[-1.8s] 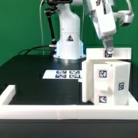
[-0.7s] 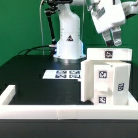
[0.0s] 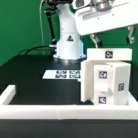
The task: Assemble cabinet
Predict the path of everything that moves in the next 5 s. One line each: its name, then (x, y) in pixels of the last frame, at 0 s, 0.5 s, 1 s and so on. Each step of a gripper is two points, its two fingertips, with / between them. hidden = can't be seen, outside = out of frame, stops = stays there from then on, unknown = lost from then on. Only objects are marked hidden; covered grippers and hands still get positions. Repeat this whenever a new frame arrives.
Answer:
white cabinet top: (109, 54) (110, 54) (110, 54) (110, 54) (110, 54) (110, 54) (108, 55) (106, 55) (108, 55) (109, 55) (108, 55)
white cabinet body with doors: (105, 83) (105, 83) (105, 83) (105, 83) (105, 83) (105, 83) (105, 83) (101, 83) (102, 82) (103, 81) (103, 81)
gripper: (101, 48)/(128, 44) (99, 47)/(128, 42) (101, 48)/(125, 41) (107, 49)/(119, 43) (110, 51)/(113, 45) (107, 55)/(108, 49) (104, 54)/(107, 50) (99, 54)/(108, 50) (97, 54)/(114, 50) (99, 53)/(119, 51) (99, 52)/(119, 51)

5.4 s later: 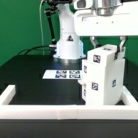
white cabinet top: (106, 55) (110, 54) (114, 54) (118, 53) (118, 53) (111, 54) (108, 55) stops
white cabinet body with doors: (103, 81) (104, 81) (106, 80) (107, 80) (108, 80) (105, 81) stops
gripper: (100, 51)/(118, 52) (108, 51)/(122, 53) (115, 51)/(123, 54) (119, 50)/(124, 54) (122, 50)/(121, 53) (121, 47)/(121, 52) (121, 43)/(122, 47) (111, 43)/(131, 45) (107, 45)/(133, 44) (105, 47)/(133, 43) (106, 48)/(128, 43)

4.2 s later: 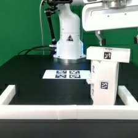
white cabinet top: (108, 55) (108, 55) (108, 55) (108, 55) (108, 55) (109, 54) (112, 54) (114, 54) (113, 54) (111, 55) (111, 55)
white cabinet body with doors: (104, 81) (104, 81) (104, 81) (104, 81) (104, 81) (105, 81) (106, 81) (109, 81) (109, 81) (107, 81) (107, 81)
gripper: (105, 46)/(134, 44) (106, 47)/(131, 43) (108, 49)/(125, 44) (111, 50)/(117, 45) (109, 57)/(112, 51) (108, 56)/(112, 52) (106, 55)/(119, 52) (104, 55)/(122, 53) (103, 54)/(123, 54) (102, 54)/(121, 54) (98, 42)/(127, 41)

